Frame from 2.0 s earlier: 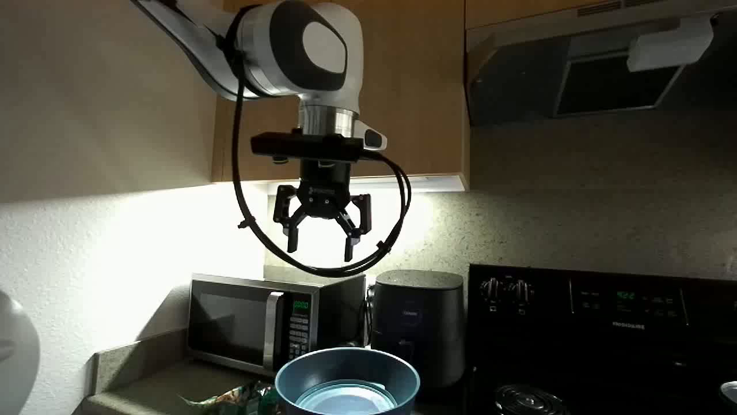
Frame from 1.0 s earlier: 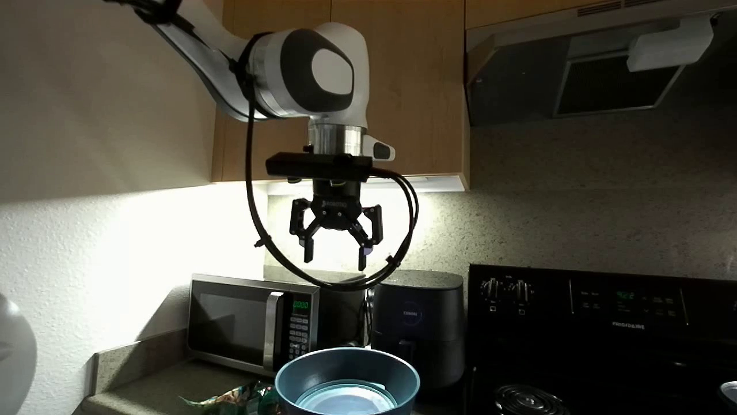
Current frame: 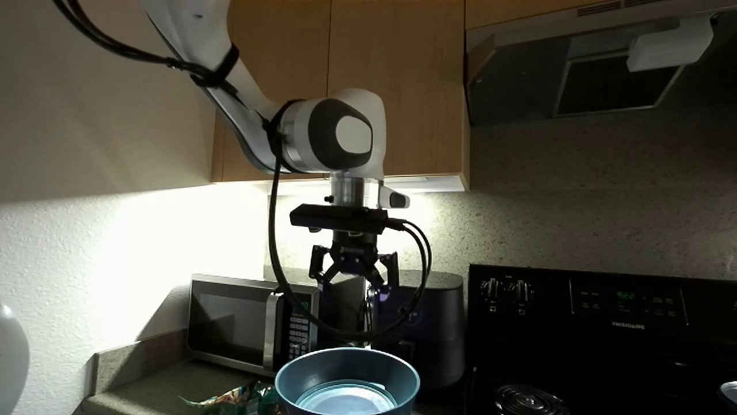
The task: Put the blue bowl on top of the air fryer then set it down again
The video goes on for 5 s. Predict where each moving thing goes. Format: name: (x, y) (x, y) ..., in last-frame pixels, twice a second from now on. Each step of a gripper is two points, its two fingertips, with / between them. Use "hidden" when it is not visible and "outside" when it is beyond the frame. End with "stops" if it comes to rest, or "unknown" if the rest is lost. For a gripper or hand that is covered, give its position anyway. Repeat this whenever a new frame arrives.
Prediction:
blue bowl: (347, 395) (347, 395) (347, 395) (347, 395) (347, 395) (346, 393) (344, 380) (342, 368) (340, 353) (337, 336) (354, 296)
gripper: (376, 314)/(329, 305) (390, 362)/(347, 348) (393, 364)/(350, 350) (415, 395)/(372, 379) (430, 411)/(393, 397) outside/(403, 411) (410, 413)/(407, 411) (405, 373)/(401, 372) (396, 336)/(393, 335) (394, 325)/(392, 323) (407, 299)/(405, 297)

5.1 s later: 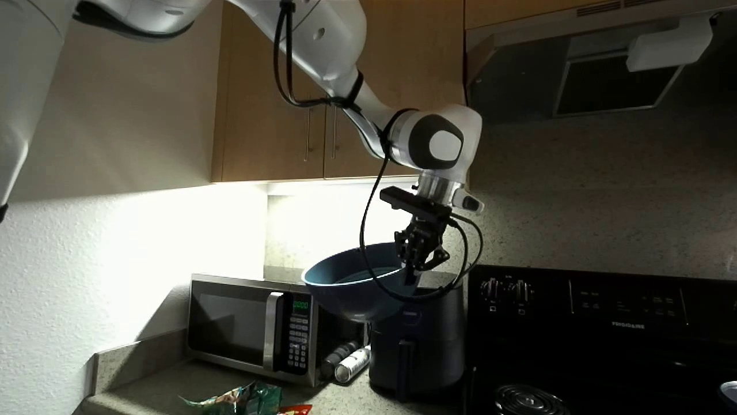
blue bowl: (362, 282) (372, 252) (384, 250) (395, 250) (404, 251) (402, 255) (399, 258) (393, 258) (388, 257) (388, 264) (378, 291)
gripper: (409, 284)/(407, 283) (412, 260)/(410, 258) (423, 267)/(421, 265) (420, 249)/(418, 248) (426, 258)/(424, 257) (421, 257)/(416, 252) (424, 258)/(412, 245) (419, 257)/(414, 251) (413, 258)/(412, 256) (410, 262)/(408, 261) (418, 307)/(416, 306)

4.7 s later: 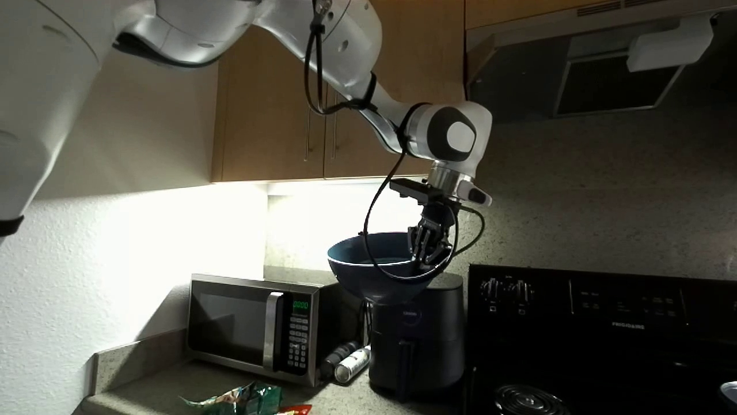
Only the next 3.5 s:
blue bowl: (389, 267) (368, 311) (347, 357) (339, 402) (354, 402) stops
gripper: (417, 279)/(415, 277) (415, 311)/(413, 309) (388, 353)/(386, 351) (390, 408)/(387, 406) (409, 404)/(406, 402) (422, 404)/(411, 397) (441, 385)/(416, 370) (439, 332)/(410, 318)

